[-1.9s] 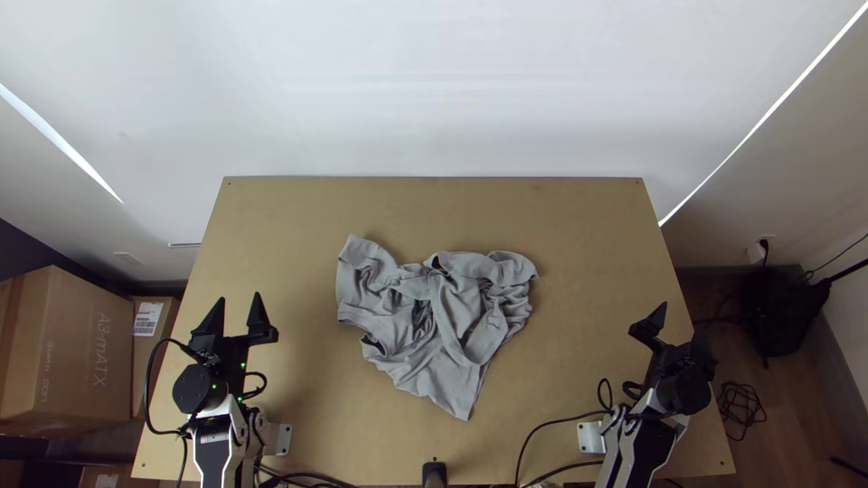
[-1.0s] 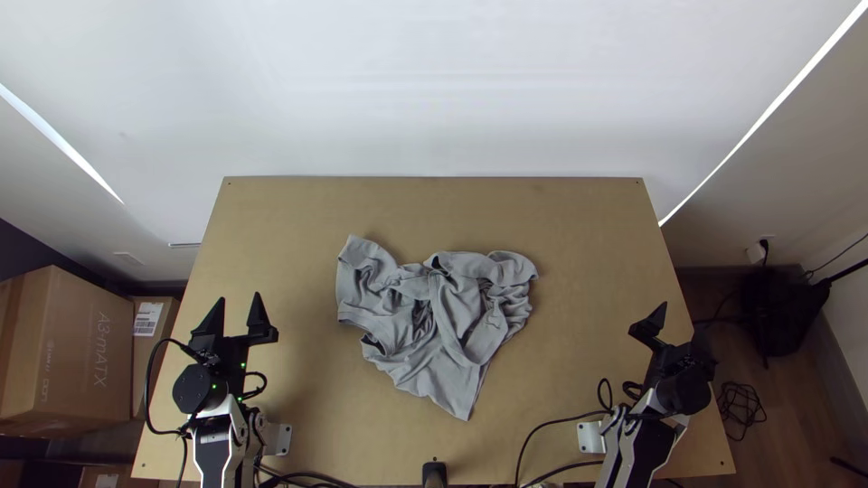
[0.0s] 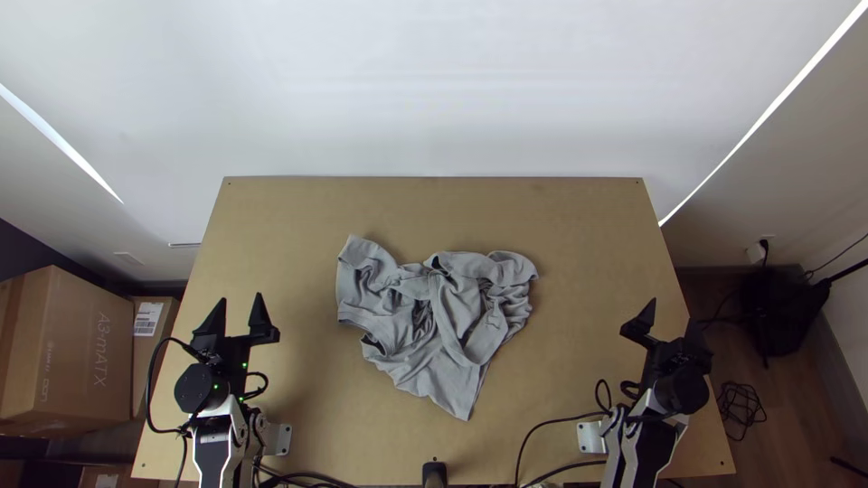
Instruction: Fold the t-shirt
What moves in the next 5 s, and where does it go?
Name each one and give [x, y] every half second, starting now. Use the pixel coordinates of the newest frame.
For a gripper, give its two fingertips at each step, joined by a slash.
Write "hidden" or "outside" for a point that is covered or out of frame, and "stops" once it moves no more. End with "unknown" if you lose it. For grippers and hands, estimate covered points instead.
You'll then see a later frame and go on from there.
robot's left gripper: [231, 298]/[271, 294] [242, 289]/[281, 285] [263, 250]/[303, 249] [292, 259]/[328, 257] [307, 256]/[342, 259] [348, 238]/[383, 243] [307, 219]/[345, 220] [243, 221]/[284, 214] [202, 238]/[245, 227] [182, 260]/[226, 244] [176, 262]/[221, 246]
robot's right gripper: [652, 296]/[693, 315] [659, 265]/[707, 279] [627, 217]/[677, 222] [588, 210]/[632, 214] [584, 201]/[628, 207] [582, 201]/[625, 206] [506, 196]/[548, 194] [397, 252]/[435, 236] [358, 263]/[392, 246] [345, 270]/[377, 253] [352, 270]/[381, 252]

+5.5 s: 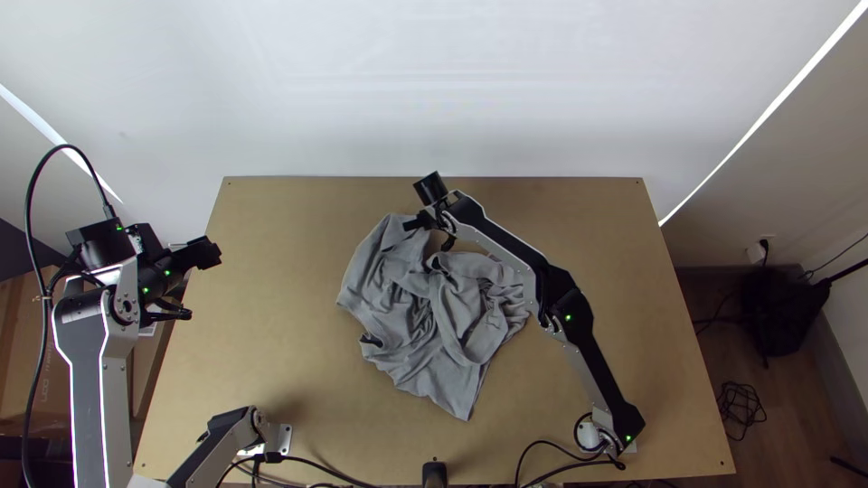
robot's right gripper: [411, 219]/[442, 209] [373, 205]/[407, 191] [348, 222]/[380, 205] [352, 247]/[381, 230] [339, 257]/[367, 237] [338, 264]/[364, 243] [347, 251]/[375, 233] [359, 203]/[392, 192] [339, 241]/[371, 228] [346, 259]/[376, 247] [346, 253]/[375, 241]

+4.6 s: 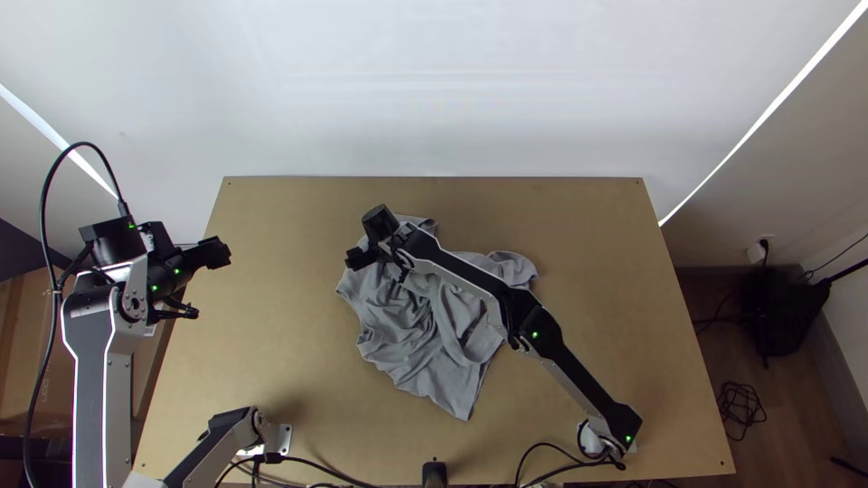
gray t-shirt: [434, 309] [434, 309] [434, 308] [441, 294] [448, 275] [450, 264] [448, 258] [435, 226] [424, 226] [420, 259] [416, 291]
robot's left gripper: [190, 258]/[234, 245] [191, 258]/[234, 245] [198, 256]/[241, 245] [277, 271]/[316, 276] [342, 290]/[375, 303] [373, 302]/[404, 316] [382, 290]/[411, 302] [304, 224]/[340, 225] [198, 165]/[245, 164] [78, 150]/[138, 151] [257, 182]/[302, 196]
robot's right gripper: [345, 256]/[375, 243] [346, 254]/[375, 241] [352, 242]/[382, 232] [378, 153]/[415, 151] [411, 126]/[449, 128] [424, 118]/[463, 120] [440, 120]/[479, 123] [495, 113]/[536, 117] [573, 90]/[623, 88] [657, 127]/[703, 106] [574, 254]/[614, 239]

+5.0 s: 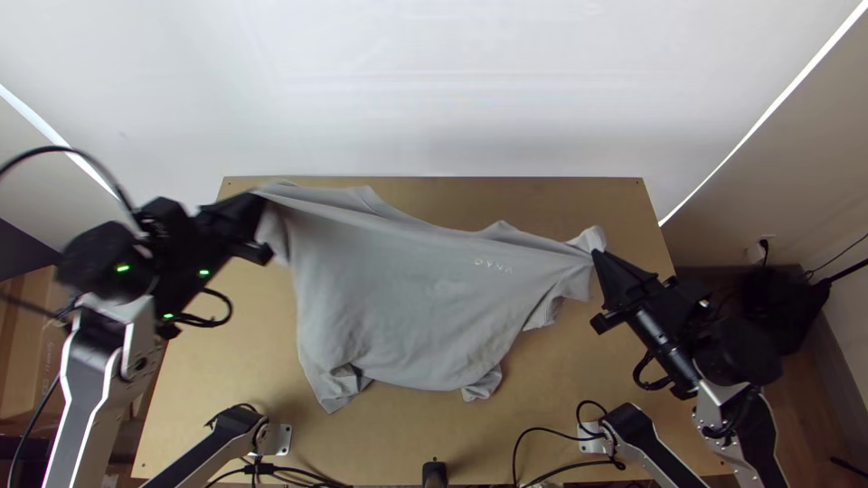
gray t-shirt: [416, 291] [433, 302] [450, 312] [461, 320] [461, 320] [461, 320] [461, 319] [462, 317] [463, 316] [467, 313] [473, 308]
robot's left gripper: [257, 182]/[302, 196] [383, 210]/[415, 235] [445, 219]/[470, 242] [473, 223]/[496, 244] [469, 226]/[492, 247] [429, 183]/[458, 201] [403, 178]/[434, 198] [373, 199]/[404, 218] [329, 290]/[351, 312] [329, 326]/[344, 353] [343, 328]/[356, 355]
robot's right gripper: [574, 254]/[614, 239] [571, 282]/[608, 286] [589, 270]/[622, 285] [607, 262]/[637, 282] [589, 193]/[620, 214] [511, 206]/[541, 216] [473, 221]/[503, 225] [459, 234]/[489, 236] [459, 226]/[490, 227] [471, 201]/[503, 204] [473, 196]/[506, 199]

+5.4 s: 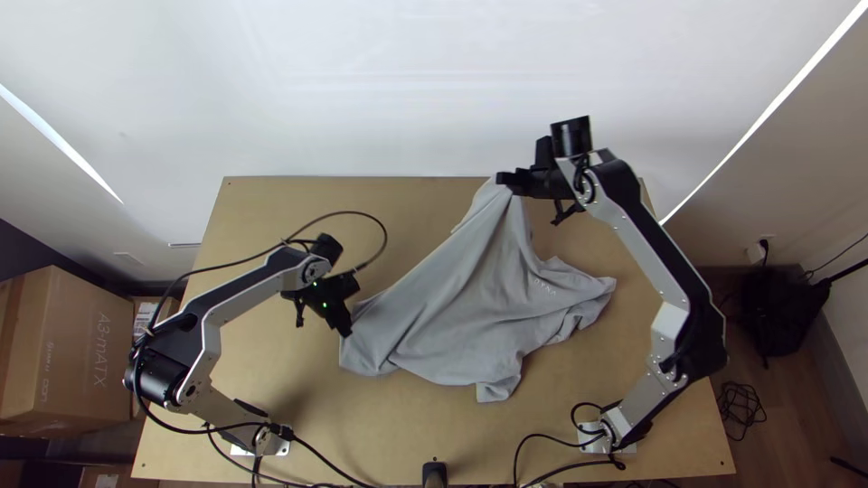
gray t-shirt: [479, 305] [477, 236] [469, 146] [475, 129] [450, 325] [456, 331] [450, 311] [444, 292] [441, 281] stops
robot's left gripper: [343, 317]/[358, 342] [312, 206]/[345, 217] [235, 73]/[289, 79] outside/[50, 62] [79, 162]/[150, 176] [274, 231]/[315, 240] [306, 219]/[340, 221] [317, 183]/[348, 182] [308, 170]/[339, 166] [272, 144]/[307, 137] [253, 193]/[289, 185]
robot's right gripper: [490, 178]/[525, 182] [550, 140]/[590, 145] [639, 44]/[694, 50] outside [763, 168]/[823, 164] [582, 219]/[622, 222] [541, 210]/[575, 216] [526, 181]/[557, 187] [539, 167]/[570, 176] [590, 154]/[625, 169] [590, 217]/[620, 240]

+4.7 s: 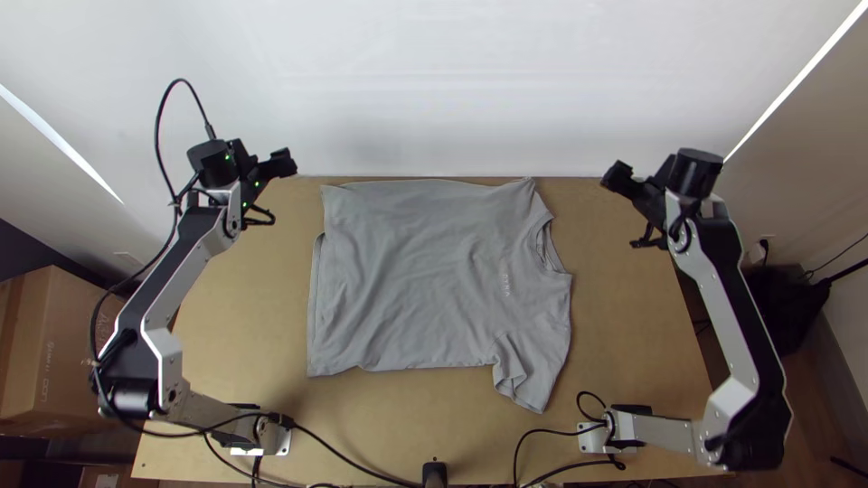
gray t-shirt: [441, 282] [441, 282] [441, 282] [441, 282] [441, 282] [441, 282] [442, 282] [442, 281] [443, 281] [443, 250] [443, 212]
robot's left gripper: [261, 158]/[297, 150] [254, 215]/[290, 208] [254, 242]/[289, 234] [254, 245]/[289, 236] [261, 291]/[296, 291] [272, 361]/[299, 377] [295, 367]/[320, 387] [303, 367]/[327, 386] [311, 361]/[335, 381] [292, 306]/[323, 316] [261, 240]/[299, 241]
robot's right gripper: [607, 164]/[643, 184] [571, 242]/[601, 265] [563, 307]/[597, 325] [553, 319]/[586, 335] [546, 321]/[576, 336] [546, 315]/[577, 330] [548, 317]/[580, 331] [549, 315]/[581, 329] [551, 314]/[583, 328] [569, 310]/[604, 324] [577, 233]/[615, 242]

